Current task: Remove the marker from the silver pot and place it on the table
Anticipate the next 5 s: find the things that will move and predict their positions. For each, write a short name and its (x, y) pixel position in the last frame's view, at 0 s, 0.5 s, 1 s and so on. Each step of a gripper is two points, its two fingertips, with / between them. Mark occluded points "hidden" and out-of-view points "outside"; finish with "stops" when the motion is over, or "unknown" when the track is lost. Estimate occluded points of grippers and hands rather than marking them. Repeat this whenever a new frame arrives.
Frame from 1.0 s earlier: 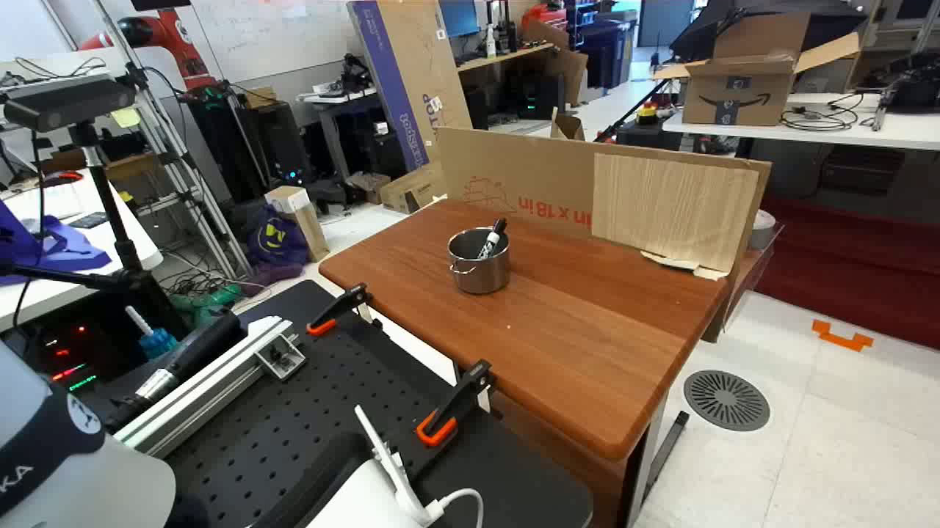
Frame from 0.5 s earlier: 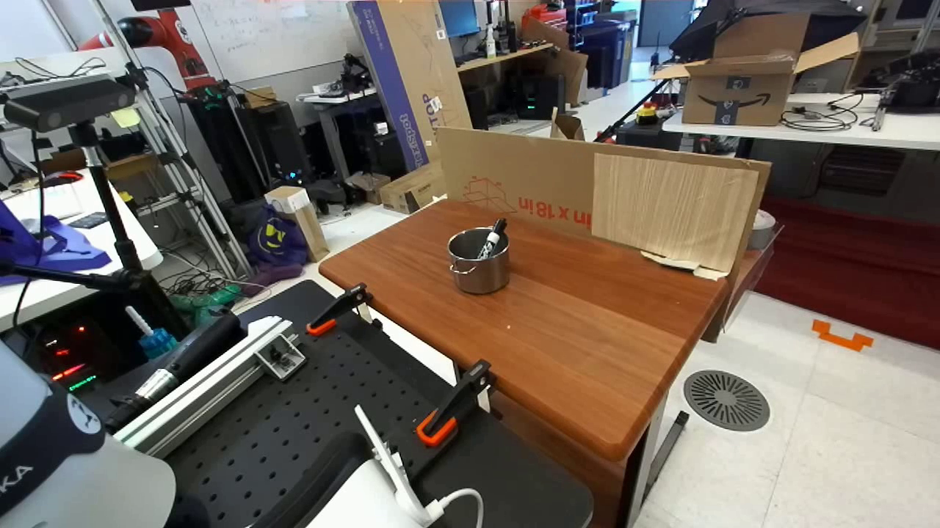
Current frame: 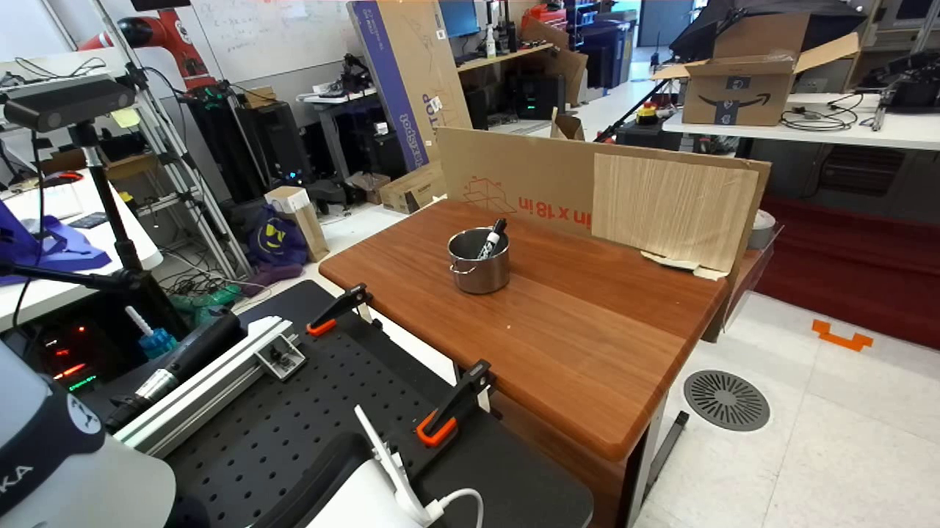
gripper: outside (462, 30)/(421, 46) (501, 87)/(459, 95) (521, 140)/(479, 140) (527, 190)/(484, 185) (529, 213)/(485, 207) (533, 224)/(493, 217) (525, 229)/(509, 226) (520, 229)/(513, 228) (530, 228)/(498, 222) (525, 232)/(492, 226)

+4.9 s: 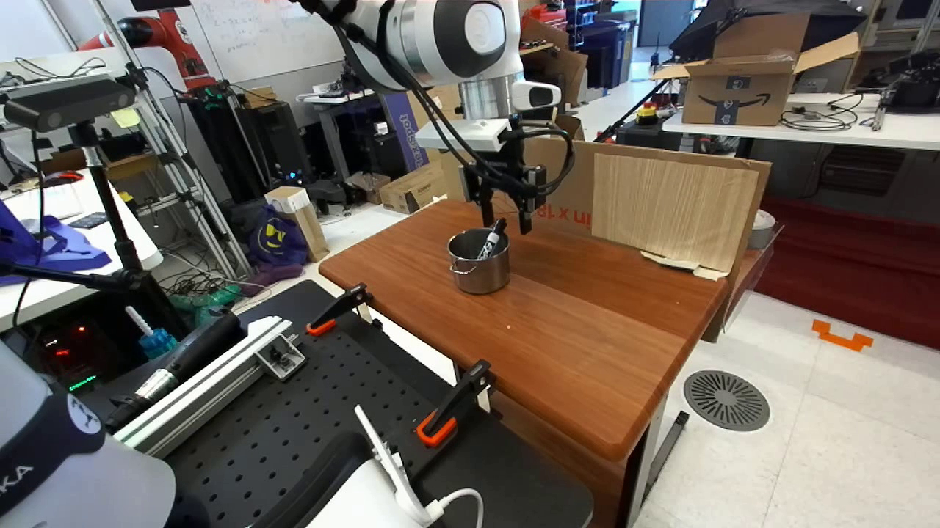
black and white marker: (488, 246) (491, 236) (494, 226) (497, 213) (483, 167) (449, 173) (444, 194) (441, 216) (439, 233) stops
gripper: (527, 231)/(491, 225) (511, 232)/(500, 230) (511, 231)/(503, 229) (526, 191)/(518, 190) (513, 142)/(505, 141) (475, 150)/(468, 149) (469, 186)/(462, 185) (466, 209)/(460, 208) (469, 223)/(463, 221) (473, 228)/(467, 226) (483, 229)/(459, 222)

